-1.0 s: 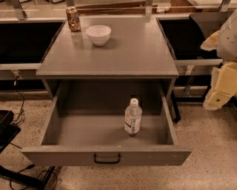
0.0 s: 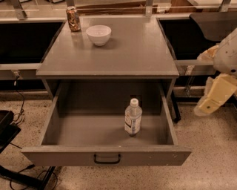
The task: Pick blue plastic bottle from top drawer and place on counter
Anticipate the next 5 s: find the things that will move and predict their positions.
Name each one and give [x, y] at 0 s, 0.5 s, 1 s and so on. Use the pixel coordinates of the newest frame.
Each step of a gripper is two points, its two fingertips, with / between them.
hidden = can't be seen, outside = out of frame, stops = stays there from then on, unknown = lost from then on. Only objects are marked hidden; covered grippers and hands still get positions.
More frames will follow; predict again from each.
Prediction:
clear plastic bottle with white cap: [133, 118] [133, 118] [133, 118] [133, 118] [133, 118] [133, 118] [133, 118] [133, 118] [133, 118] [133, 114] [133, 99]
robot gripper with yellow fingers: [198, 112]/[198, 58] [166, 122]/[172, 76] [148, 124]/[157, 81] [136, 121]/[147, 79] [129, 122]/[143, 83] [133, 124]/[143, 87] [133, 127]/[141, 91] [129, 129]/[137, 97] [127, 124]/[133, 105] [126, 119]/[131, 102] [125, 101]/[131, 86]

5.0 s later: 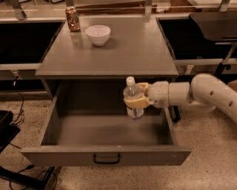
clear plastic bottle with white cap: [133, 99] [131, 69] [130, 36] [135, 27] [139, 28] [142, 33] [146, 39] [146, 39] stops
robot gripper with yellow fingers: [125, 101]/[131, 86] [122, 70]/[128, 56] [120, 36]/[128, 23] [125, 26]/[132, 14] [130, 26]/[136, 15] [133, 32]/[139, 21] [137, 39]/[143, 27] [137, 39]/[143, 27] [135, 41]/[144, 27] [134, 46]/[148, 23] [135, 43]/[150, 16]

